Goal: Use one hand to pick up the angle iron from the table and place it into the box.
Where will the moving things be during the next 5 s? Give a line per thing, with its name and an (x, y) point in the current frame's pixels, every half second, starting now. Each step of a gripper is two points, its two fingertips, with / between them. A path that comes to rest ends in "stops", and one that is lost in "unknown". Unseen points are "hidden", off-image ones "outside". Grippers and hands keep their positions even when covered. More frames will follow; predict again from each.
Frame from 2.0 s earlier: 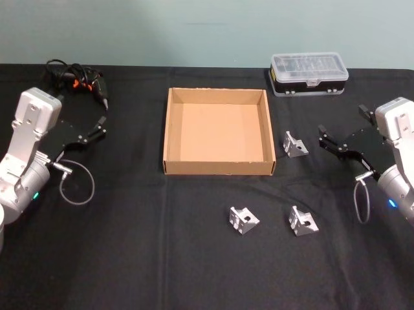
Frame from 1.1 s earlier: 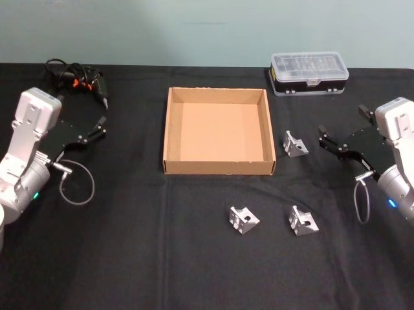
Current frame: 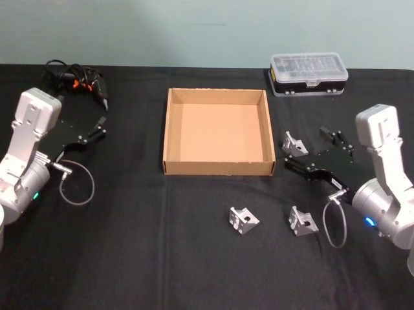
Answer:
silver metal angle bracket: (294, 145) (294, 145) (294, 145) (294, 145) (294, 145) (294, 145) (295, 145) (296, 144) (298, 136) (301, 118) (281, 99)
robot's right gripper: (285, 151)/(321, 131) (286, 151)/(322, 136) (286, 146)/(322, 134) (280, 145)/(315, 133) (279, 149)/(314, 138) (276, 148)/(309, 136) (278, 147)/(307, 136) (287, 144)/(299, 140) (289, 144)/(298, 140) (294, 123)/(302, 120) (271, 99)/(279, 95)

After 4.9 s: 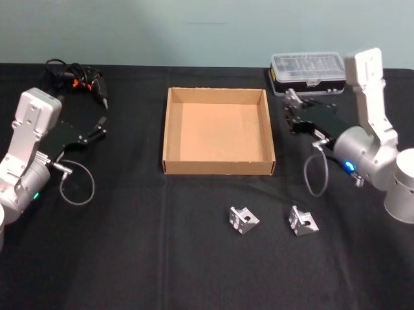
silver metal angle bracket: (294, 102) (247, 90) (215, 89) (213, 105) (214, 115) (214, 120) stops
robot's right gripper: (284, 103)/(293, 100) (227, 84)/(235, 80) (206, 95)/(213, 90) (206, 106)/(213, 101) (201, 108)/(216, 97) (196, 111)/(223, 91) (219, 107)/(246, 82) (271, 167)/(290, 134) (302, 224)/(312, 188) (290, 227)/(300, 192) (283, 234)/(292, 198)

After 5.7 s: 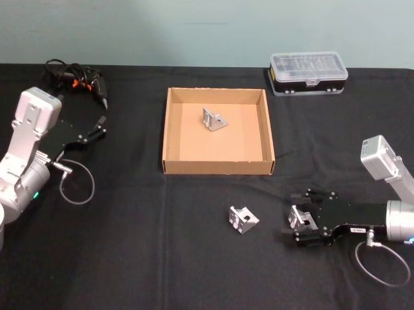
silver metal angle bracket: (302, 222) (301, 216) (300, 211) (293, 187) (269, 139) (242, 116) (230, 125) (231, 127) (230, 127) (230, 129) (229, 139)
robot's right gripper: (285, 234)/(294, 200) (286, 226)/(291, 207) (287, 224)/(291, 208) (280, 194)/(286, 178) (254, 137)/(261, 122) (223, 115)/(232, 104) (216, 129)/(225, 117) (217, 129)/(226, 118) (217, 129)/(225, 118) (216, 129)/(225, 118) (213, 133)/(228, 114)

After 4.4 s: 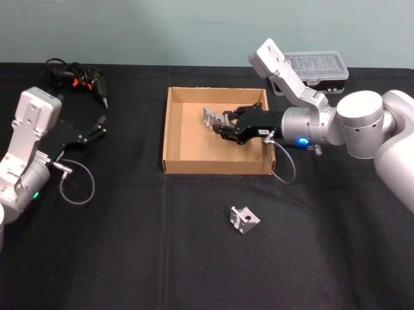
silver metal angle bracket: (230, 127) (229, 139) stops
robot's right gripper: (216, 129)/(225, 118) (214, 132)/(227, 115) (211, 136)/(231, 111) (211, 136)/(231, 111) (211, 129)/(231, 103) (209, 119)/(230, 93) (214, 126)/(235, 97) (219, 154)/(234, 120) (234, 201)/(241, 163) (248, 226)/(249, 186) (248, 235)/(247, 195)

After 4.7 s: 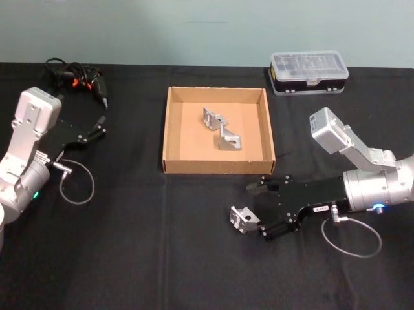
robot's right gripper: (250, 231)/(250, 192) (245, 236)/(244, 196) (238, 239)/(237, 199) (233, 239)/(232, 200) (229, 241)/(230, 202) (227, 242)/(228, 203) (225, 244)/(226, 204) (225, 243)/(226, 204) (225, 243)/(226, 204) (225, 237)/(225, 210) (226, 228)/(226, 218)

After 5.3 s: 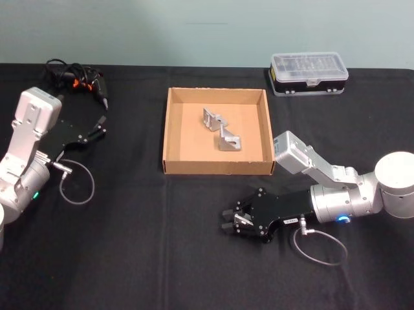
silver metal angle bracket: (245, 224) (245, 224) (242, 211) (239, 197) (237, 178) (234, 160) (231, 145) (233, 129) (238, 116) (240, 113) (241, 116)
robot's right gripper: (226, 228)/(226, 218) (226, 228)/(226, 218) (222, 217)/(222, 208) (219, 201)/(220, 192) (218, 179)/(219, 170) (214, 161)/(215, 152) (211, 146)/(213, 138) (213, 129)/(216, 121) (221, 113)/(224, 106) (224, 110)/(228, 104) (226, 115)/(230, 109)

